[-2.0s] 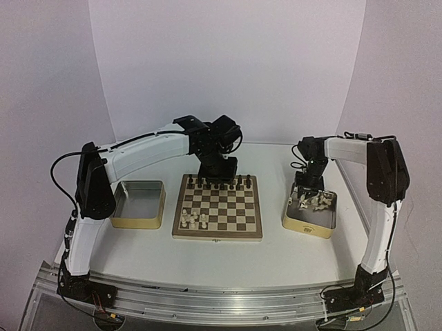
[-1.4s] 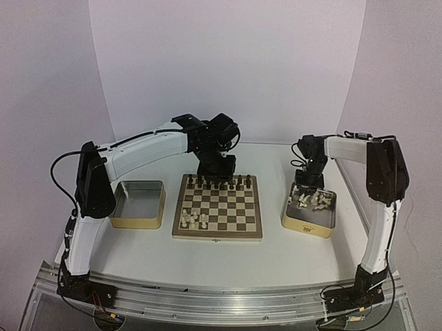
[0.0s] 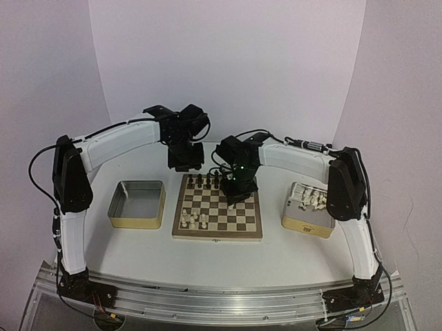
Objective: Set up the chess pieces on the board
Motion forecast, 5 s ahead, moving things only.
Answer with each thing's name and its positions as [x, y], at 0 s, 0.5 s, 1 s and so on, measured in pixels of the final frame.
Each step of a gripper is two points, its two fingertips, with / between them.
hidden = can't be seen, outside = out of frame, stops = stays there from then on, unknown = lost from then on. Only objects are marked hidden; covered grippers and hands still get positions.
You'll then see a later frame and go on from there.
white pawn: [234, 205] [231, 209] [232, 208] [232, 208] [232, 208] [232, 208] [232, 208] [229, 208] [216, 210] [214, 213] [214, 215]
robot's left gripper: [189, 171]/[198, 169] [186, 176]/[195, 175] [184, 175]/[193, 173] [207, 177]/[218, 176] [224, 204]/[236, 205] [228, 206]/[238, 208] [230, 207]/[236, 208] [228, 208]/[232, 208] [214, 207]/[217, 207] [213, 210]/[217, 211] [213, 212]/[216, 212]
robot's right gripper: [231, 203]/[234, 202] [230, 207]/[234, 206] [229, 208]/[238, 205] [271, 167]/[282, 167] [291, 164]/[302, 165] [289, 166]/[300, 166] [289, 166]/[300, 166] [288, 166]/[299, 166] [284, 168]/[294, 168] stops

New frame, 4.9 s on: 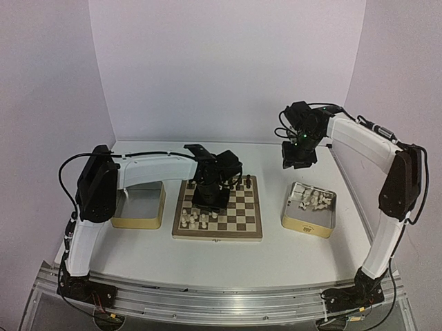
robot's left gripper: [213, 211]/[216, 212] [212, 213]/[216, 214] [209, 214]/[217, 216] [212, 204]/[224, 206] [221, 179]/[234, 179] stops
robot's right gripper: [284, 167]/[294, 167] [283, 166]/[294, 167] [283, 165]/[293, 166] [288, 166]/[298, 167] [315, 190]/[325, 192] [312, 199]/[321, 200] [308, 202]/[315, 204] [303, 206]/[308, 207] [302, 206]/[308, 207] [295, 203]/[301, 205] [296, 205]/[301, 206]

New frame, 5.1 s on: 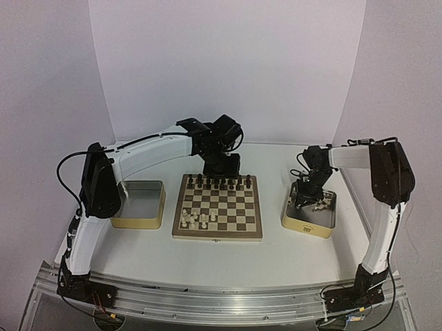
robot's left gripper: [225, 178]/[237, 178] [225, 178]/[238, 178] [228, 179]/[240, 179] [226, 185]/[238, 185] [227, 185]/[239, 184] [227, 184]/[239, 184] [229, 181]/[241, 181] [229, 181]/[241, 181] [228, 183]/[240, 183] [234, 182]/[246, 182] [261, 182]/[272, 176]
robot's right gripper: [297, 204]/[301, 205] [299, 202]/[300, 203] [304, 195]/[306, 195] [307, 213]/[309, 213] [303, 208]/[307, 209] [301, 209]/[309, 210] [298, 207]/[305, 208] [293, 202]/[300, 203] [293, 208]/[298, 209] [297, 206]/[299, 206] [296, 195]/[298, 195]

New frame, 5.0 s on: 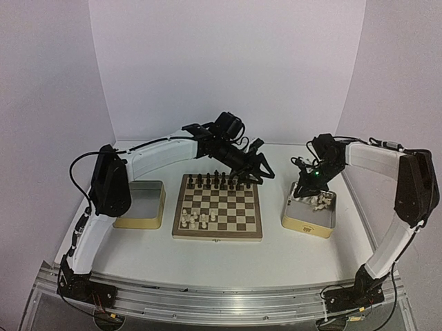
tall white chess piece: [297, 197] [298, 197] [298, 197] [295, 198] [288, 198] [279, 199] [278, 198] [280, 197] stops
yellow tin with white pieces: [309, 210] [309, 210] [309, 210] [309, 210] [306, 209] [299, 208] stops
robot's left gripper: [262, 182]/[273, 176] [271, 197]/[278, 188] [284, 191]/[289, 182] [282, 197]/[287, 189] [274, 187]/[279, 178] [272, 186]/[277, 177] [268, 188]/[274, 180] [280, 184]/[285, 175] [280, 191]/[284, 183] [280, 197]/[284, 191] [283, 192]/[284, 191]
robot's right gripper: [296, 195]/[298, 196] [303, 202]/[304, 201] [303, 199]/[305, 199] [300, 202]/[302, 201] [290, 205]/[291, 204] [280, 202]/[281, 202] [281, 204]/[282, 203] [283, 201]/[285, 201] [284, 200]/[285, 199] stops

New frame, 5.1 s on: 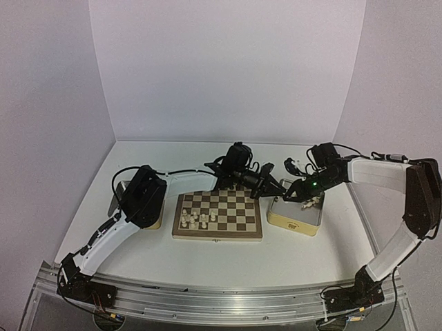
robot's left gripper: [283, 193]/[284, 192] [284, 194]/[285, 193] [282, 197]/[283, 196] [279, 199]/[280, 198] [268, 181]/[268, 180] [236, 198]/[237, 198] [220, 218]/[221, 218] [214, 215]/[215, 215] [214, 217]/[215, 217] [214, 219]/[215, 220] [213, 222]/[214, 223]
robot's right gripper: [285, 198]/[286, 197] [288, 200]/[290, 199] [290, 202]/[293, 201] [292, 198]/[297, 196] [300, 183]/[307, 182] [295, 180]/[302, 180] stops

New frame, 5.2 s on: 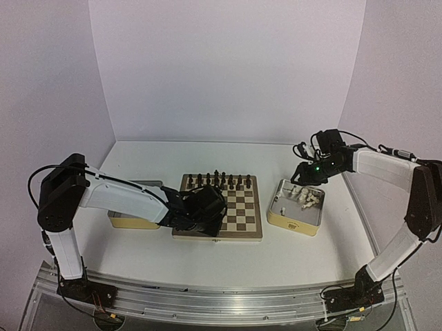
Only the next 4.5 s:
robot's left gripper: [212, 222]/[214, 223] [212, 223]/[214, 224] [209, 222]/[215, 224] [210, 223]/[214, 225] [210, 222]/[217, 224] [213, 223]/[219, 225] [212, 223]/[220, 226] [212, 223]/[220, 226] [212, 222]/[220, 225] [213, 219]/[223, 222]

